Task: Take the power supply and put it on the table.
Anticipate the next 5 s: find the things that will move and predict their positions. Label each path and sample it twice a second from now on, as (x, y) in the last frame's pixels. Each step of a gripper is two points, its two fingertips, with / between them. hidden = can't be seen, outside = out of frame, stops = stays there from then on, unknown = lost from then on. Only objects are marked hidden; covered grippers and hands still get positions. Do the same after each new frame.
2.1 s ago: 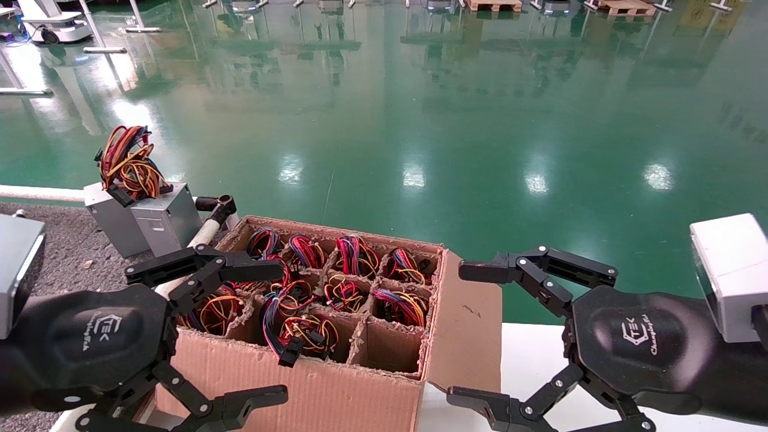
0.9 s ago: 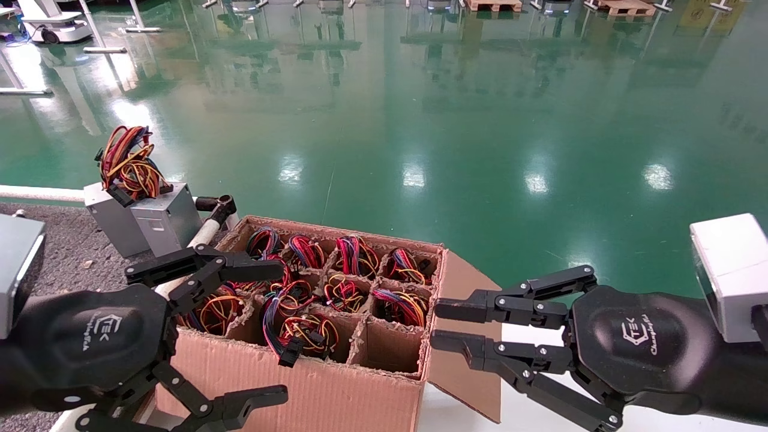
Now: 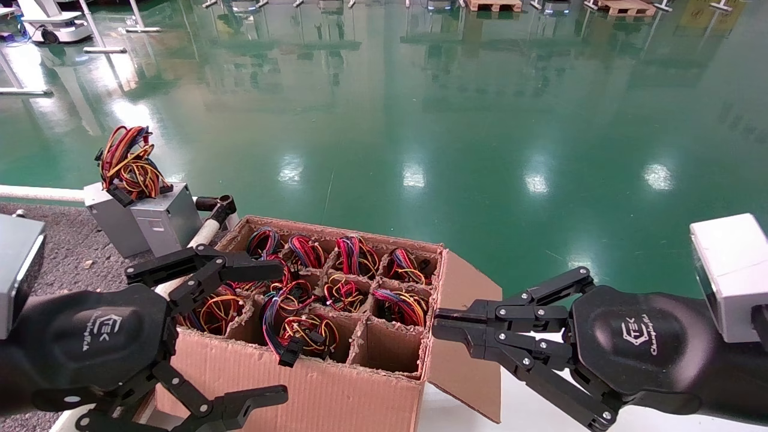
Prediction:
grey power supply with coloured cables: (282, 356) (282, 356) (282, 356) (282, 356) (282, 356) (282, 356) (282, 356) (278, 346) (271, 310) (255, 240) (225, 158)
left gripper: (282, 270)/(287, 394) (277, 290)/(292, 384) (245, 301)/(278, 331) (259, 310)/(290, 333) (274, 318)/(302, 335) (283, 325)/(298, 337) (281, 328)/(287, 332) (271, 276)/(275, 280) (253, 189)/(257, 196) (235, 126)/(240, 133) outside
right gripper: (433, 317)/(432, 329) (438, 298)/(432, 349) (450, 277)/(438, 380) (455, 274)/(443, 388) (460, 271)/(448, 395) stops

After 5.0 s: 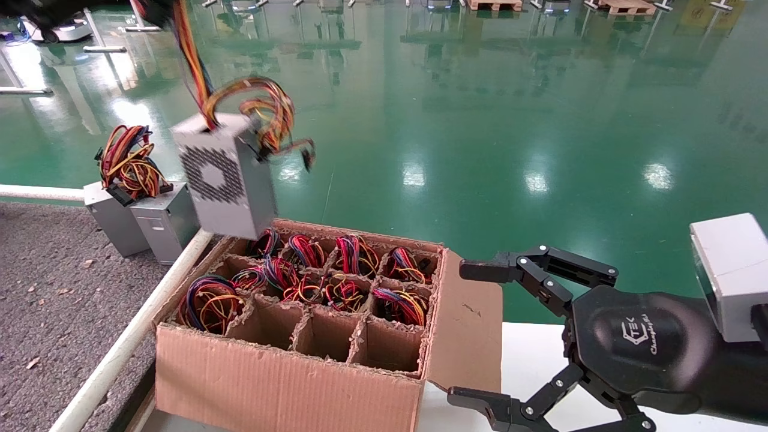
grey power supply with coloured cables: (230, 161) (153, 125) (34, 55) hidden hidden (2, 228) (1, 214) (13, 217) (44, 207) (64, 212) (61, 205)

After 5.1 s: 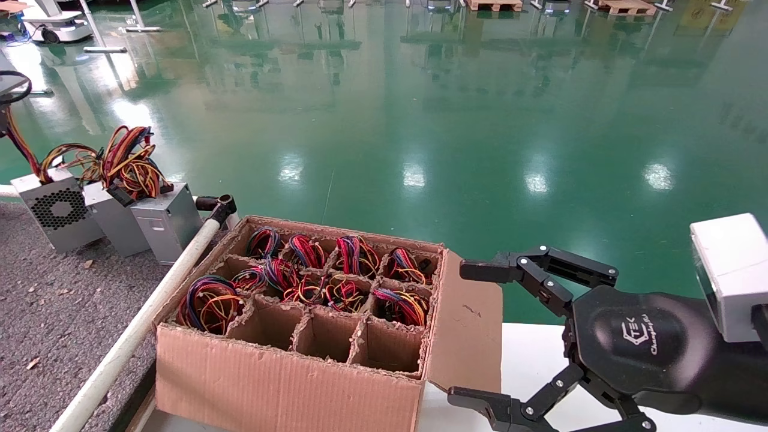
left gripper: (6, 122)/(0, 128) (17, 143)/(6, 150) (11, 146)/(1, 154) (20, 139)/(2, 155) (54, 86)/(54, 98) (88, 32)/(106, 41) (108, 0)/(137, 7) outside (185, 0)/(236, 30) (220, 61)/(264, 114) (259, 162)/(286, 240)

